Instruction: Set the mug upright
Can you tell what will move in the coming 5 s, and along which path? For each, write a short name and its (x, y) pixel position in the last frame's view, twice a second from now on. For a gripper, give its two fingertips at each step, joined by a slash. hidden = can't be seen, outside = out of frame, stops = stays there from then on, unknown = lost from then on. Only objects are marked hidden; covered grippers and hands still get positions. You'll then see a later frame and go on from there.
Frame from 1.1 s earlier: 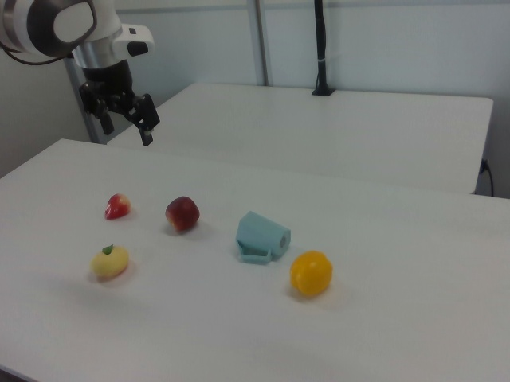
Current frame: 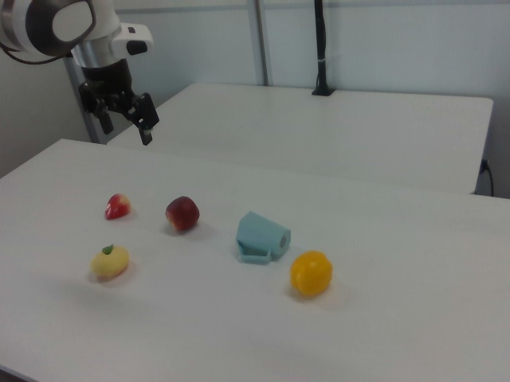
gripper: (148, 142)/(113, 133) (151, 142)/(116, 133) (152, 142)/(117, 132) (150, 139)/(115, 130) (173, 137)/(139, 127) (203, 140)/(172, 133) (233, 155)/(207, 155) (243, 175)/(220, 180) (252, 199)/(235, 206) (261, 219)/(245, 230) (271, 232)/(259, 243)

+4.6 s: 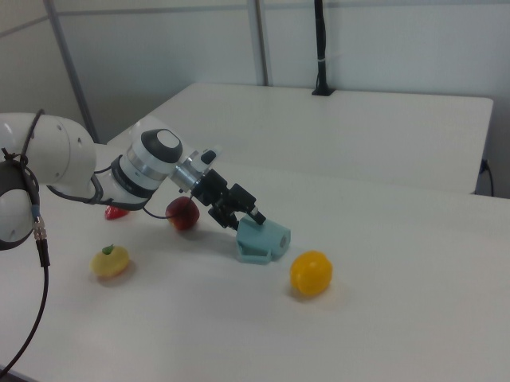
light blue mug: (262, 237) (263, 238) (254, 232) (232, 224) (200, 219) (177, 225) (162, 240) stops
gripper: (265, 222)/(250, 233) (273, 231)/(262, 240) (270, 229)/(267, 230) (255, 218)/(253, 218) (224, 217)/(221, 216) (179, 228)/(176, 227) (174, 245)/(171, 244) (177, 258)/(174, 257) (191, 251)/(167, 245) (193, 207)/(160, 198) (146, 158)/(121, 144)

